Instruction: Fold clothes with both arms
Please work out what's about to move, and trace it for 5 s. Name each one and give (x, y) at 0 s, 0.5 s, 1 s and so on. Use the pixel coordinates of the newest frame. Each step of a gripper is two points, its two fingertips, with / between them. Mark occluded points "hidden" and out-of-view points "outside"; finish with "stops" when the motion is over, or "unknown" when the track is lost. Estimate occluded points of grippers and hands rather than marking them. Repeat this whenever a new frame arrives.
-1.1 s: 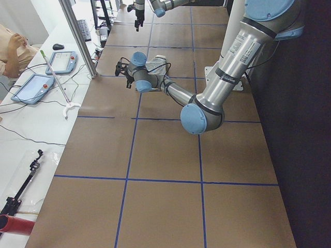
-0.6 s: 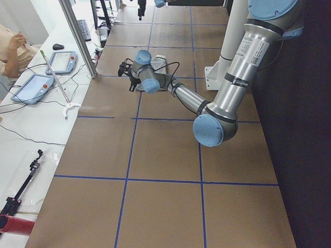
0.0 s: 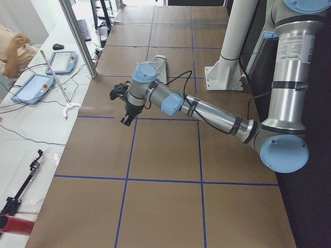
robot's left gripper: (128, 123)/(128, 123) (129, 172)/(135, 160) (150, 181)/(155, 162) (147, 183)/(152, 165) (140, 182)/(147, 164) (141, 183)/(147, 165) (140, 183)/(147, 164) (140, 181)/(147, 163) stops
robot's right gripper: (157, 3)/(157, 0) (160, 7)/(160, 4) stops

